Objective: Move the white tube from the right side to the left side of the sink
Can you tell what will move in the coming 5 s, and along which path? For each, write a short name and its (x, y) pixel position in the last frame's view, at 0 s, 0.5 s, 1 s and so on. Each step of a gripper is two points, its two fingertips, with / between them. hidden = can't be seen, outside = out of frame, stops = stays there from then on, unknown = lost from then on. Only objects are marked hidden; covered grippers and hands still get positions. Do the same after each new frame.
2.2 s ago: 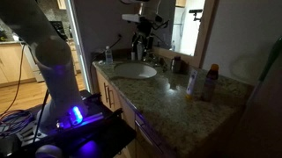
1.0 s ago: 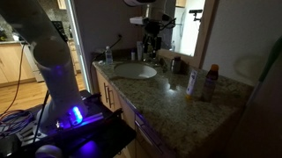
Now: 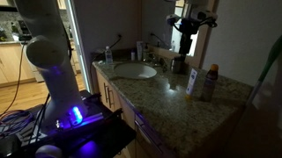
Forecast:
white tube with yellow cap: (191, 84) (191, 84) (191, 84) (191, 84) (191, 84) (191, 84) (189, 77) (182, 51) (167, 35) (150, 27) (143, 30)
gripper: (182, 61)/(180, 54) (186, 63)/(188, 57) (193, 73)/(199, 66) (190, 76)/(198, 70) (189, 80)/(197, 74) (191, 80)/(195, 77) (192, 77)/(192, 77) (183, 41)/(183, 40) (176, 35)/(176, 35) (150, 20)/(150, 19) (158, 31)/(158, 31)

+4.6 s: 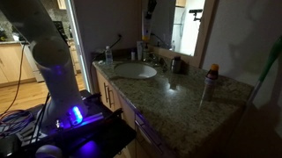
white tube with yellow cap: (147, 26) (142, 31) (137, 35) (129, 33) (118, 31) (117, 30) (119, 31) (118, 35) (118, 39) (114, 44) (111, 51)
gripper: (149, 19)/(149, 19) (156, 34)/(156, 33) (141, 30)/(140, 30) (134, 29)/(134, 29) (116, 26)/(115, 26) (116, 25)/(116, 25) (121, 26)/(121, 26) (117, 32)/(117, 32) (118, 35)/(118, 35) (113, 39)/(113, 39) (110, 46)/(110, 46)

